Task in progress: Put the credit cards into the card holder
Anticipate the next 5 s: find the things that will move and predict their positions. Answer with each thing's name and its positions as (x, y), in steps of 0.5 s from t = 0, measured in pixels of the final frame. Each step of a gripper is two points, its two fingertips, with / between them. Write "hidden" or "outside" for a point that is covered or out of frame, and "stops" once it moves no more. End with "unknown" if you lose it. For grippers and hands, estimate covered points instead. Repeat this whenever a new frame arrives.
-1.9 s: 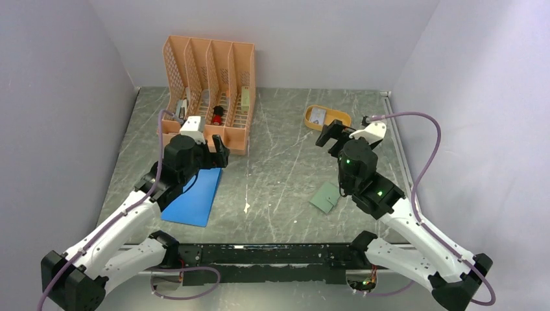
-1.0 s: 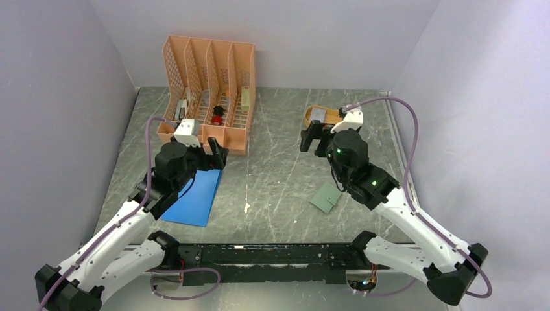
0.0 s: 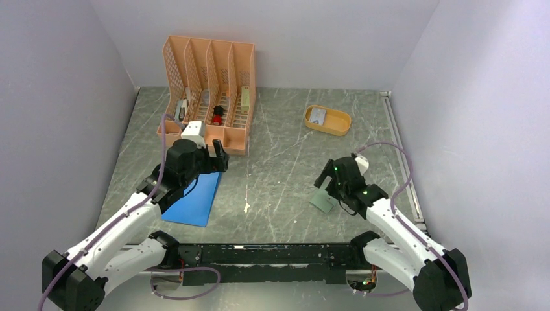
green card holder: (326, 198) (324, 197) (315, 193) hidden (297, 181) (297, 181) (297, 181) (296, 182) (292, 190) (288, 198) (288, 198)
robot's left gripper: (204, 155)/(228, 156) (206, 156)/(229, 156) (210, 158)/(233, 159) (213, 158)/(236, 160) (233, 165)/(253, 172) (244, 175)/(263, 182) (274, 162)/(287, 166) (288, 173)/(292, 174) (286, 192)/(287, 192) (272, 204)/(274, 204) (283, 194)/(283, 194)
robot's right gripper: (317, 180)/(338, 193) (317, 190)/(337, 203) (309, 189)/(328, 199) (285, 188)/(304, 193) (293, 179)/(313, 185) (295, 182)/(313, 188) (300, 187)/(316, 195) (300, 185)/(314, 195) (295, 179)/(309, 187) (284, 185)/(301, 190) (290, 189)/(304, 189)

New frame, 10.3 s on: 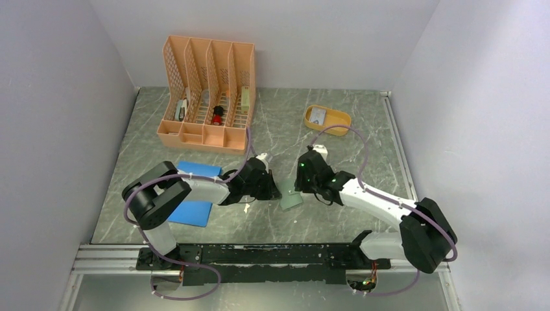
robot's left gripper: (280, 196)/(281, 196) (267, 196)/(281, 196) (270, 194)/(280, 193) (271, 193)/(274, 193) (279, 190)/(279, 190) stops
robot's right gripper: (295, 184)/(304, 185) (290, 196)/(299, 197) (286, 202)/(295, 203) (285, 188)/(296, 187) (284, 192)/(296, 190) (284, 196)/(296, 193) (286, 194)/(296, 190) (287, 191)/(293, 188) (287, 193)/(295, 190) (281, 188)/(290, 192) (288, 191)/(295, 199)

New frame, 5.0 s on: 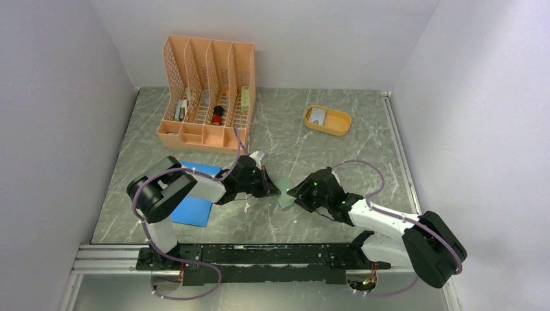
green card holder: (287, 194) (287, 194) (287, 194) (286, 193) (284, 192) (283, 191) (282, 192) (281, 194) (282, 199) (285, 206) (284, 206)
robot's left gripper: (279, 193)/(280, 193) (280, 193)/(280, 193) (280, 193)/(280, 193) (281, 194)/(281, 194) (282, 195)/(282, 195) (284, 195)/(284, 195) (273, 196)/(274, 196) (254, 205)/(264, 205) (266, 200)/(273, 200) (278, 186)/(285, 186) (277, 198)/(280, 198)
robot's right gripper: (288, 191)/(295, 199) (287, 186)/(292, 194) (286, 186)/(289, 193) (289, 185)/(292, 193) (289, 184)/(291, 187) (284, 182)/(285, 184) (283, 178)/(288, 182) (275, 167)/(282, 169) (286, 190)/(292, 191) (293, 205)/(300, 206) (284, 201)/(296, 200)

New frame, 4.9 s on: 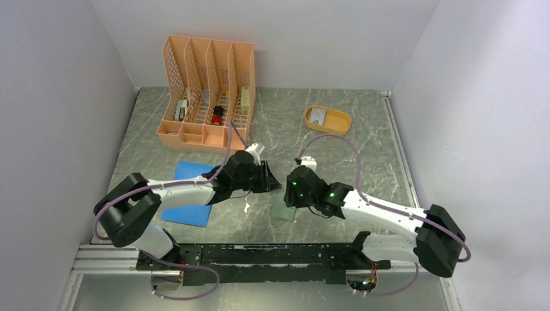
robot's left gripper: (276, 187)/(281, 187) (280, 204)/(280, 203) (279, 204)/(279, 204) (279, 203)/(279, 203) (277, 202)/(277, 202) (288, 191)/(288, 191) (288, 197)/(288, 197) stops
robot's right gripper: (285, 198)/(295, 198) (281, 203)/(294, 201) (285, 204)/(296, 202) (287, 203)/(293, 202) (288, 202)/(293, 202) (290, 202)/(293, 201) (292, 202)/(294, 201) (303, 205)/(303, 205) (294, 204)/(301, 203) (295, 202)/(300, 201) (299, 199)/(300, 199)

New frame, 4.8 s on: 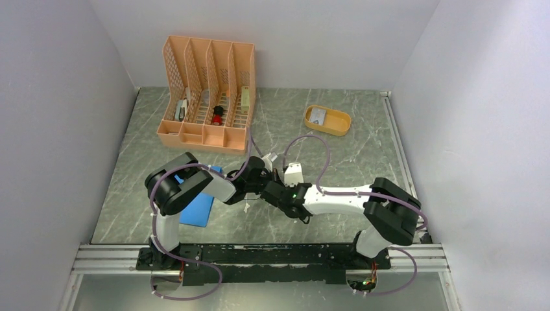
robot's left gripper: (290, 197)/(291, 197) (291, 197)/(291, 197) (291, 197)/(291, 197) (291, 198)/(291, 198) (291, 198)/(291, 198) (292, 197)/(292, 197) (292, 197)/(292, 197) (276, 192)/(287, 193) (263, 216)/(270, 218) (283, 208)/(288, 209) (272, 193)/(286, 195)
robot's right gripper: (298, 200)/(299, 200) (301, 196)/(311, 197) (293, 194)/(300, 199) (296, 196)/(303, 203) (298, 194)/(302, 201) (301, 189)/(304, 197) (297, 185)/(299, 190) (296, 172)/(307, 177) (285, 181)/(291, 182) (297, 202)/(303, 204) (293, 210)/(304, 214)

